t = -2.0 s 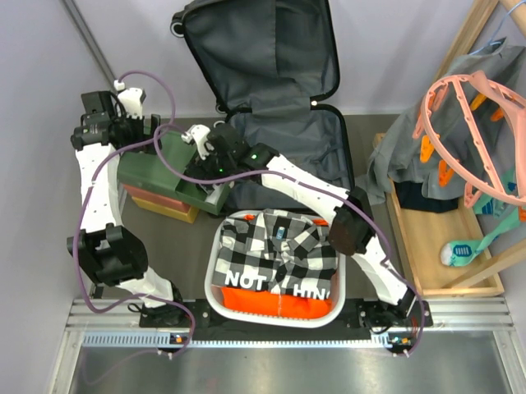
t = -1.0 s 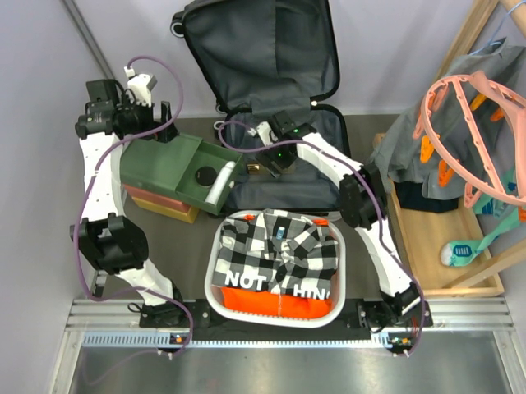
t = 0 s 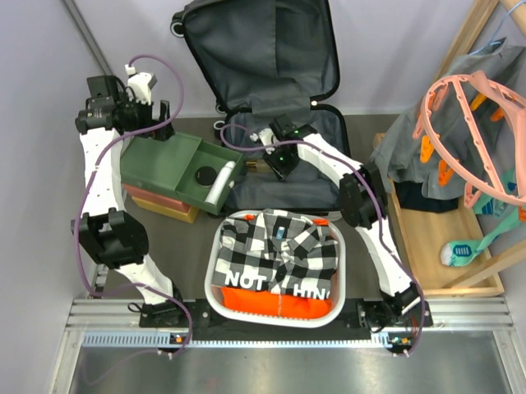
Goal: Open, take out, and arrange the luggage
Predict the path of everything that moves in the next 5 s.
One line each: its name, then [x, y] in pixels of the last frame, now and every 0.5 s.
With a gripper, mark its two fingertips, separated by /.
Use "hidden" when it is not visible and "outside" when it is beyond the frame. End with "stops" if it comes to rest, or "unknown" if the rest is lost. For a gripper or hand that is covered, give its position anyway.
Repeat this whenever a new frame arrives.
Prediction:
clear bottle with gold cap: [270, 167] [270, 167] [272, 168] [280, 173] [288, 176] [284, 179] [287, 142] [271, 103] [216, 116] [202, 142] [198, 156]
open dark gray suitcase: [275, 110] [275, 110] [276, 110] [278, 111] [282, 114] stops
left gripper: [171, 137]/[143, 137] [171, 138]/[143, 138] [171, 139]/[143, 139] [170, 142]/[143, 141] [170, 144]/[144, 142] [170, 144]/[144, 142] [172, 141]/[145, 141] [193, 113]/[168, 122] [173, 111]/[148, 123] [149, 136]/[124, 143] [143, 145]/[117, 149]
right gripper: [270, 164]/[281, 179] [265, 160]/[275, 173] [265, 161]/[275, 173] [277, 167]/[287, 180] [282, 167]/[291, 181] [275, 170]/[284, 187] [280, 142]/[287, 155] [264, 109]/[272, 119] [210, 126]/[224, 136] [203, 143]/[210, 156] [201, 150]/[208, 163]

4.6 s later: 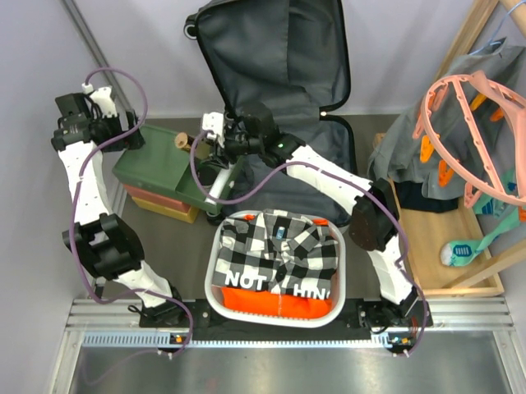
clear bottle with gold cap: [200, 149] [197, 159] [195, 166] [198, 165] [201, 165] [201, 167] [199, 167] [197, 167] [195, 167] stops
right gripper: [203, 148]/[208, 161] [200, 151]/[207, 164] [197, 153]/[207, 167] [198, 153]/[207, 167] [201, 152]/[211, 168] [207, 153]/[220, 174] [208, 163]/[218, 182] [201, 169]/[208, 183] [208, 168]/[214, 181] [217, 166]/[221, 180] [226, 164]/[228, 178]

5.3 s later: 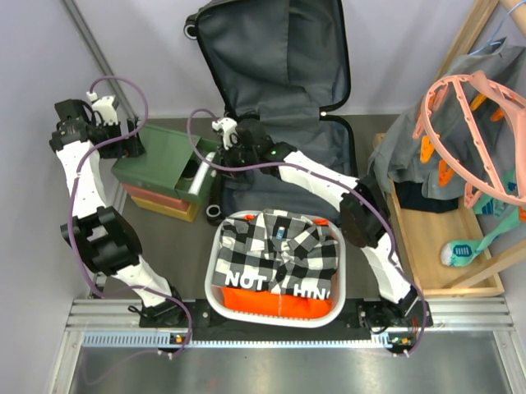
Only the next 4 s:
green drawer: [189, 168] [166, 163] stops
left gripper: [144, 153]/[119, 157] [143, 152]/[118, 156] [152, 143]/[127, 146] [160, 151]/[131, 152] [161, 194]/[128, 190] [165, 207]/[116, 190] [168, 203]/[110, 188] stops
right gripper: [215, 160]/[219, 173] [198, 153]/[204, 166] [234, 130]/[245, 148] [325, 138]/[330, 161] [346, 152]/[349, 178] [349, 168]/[351, 193] [350, 181]/[350, 205] stops

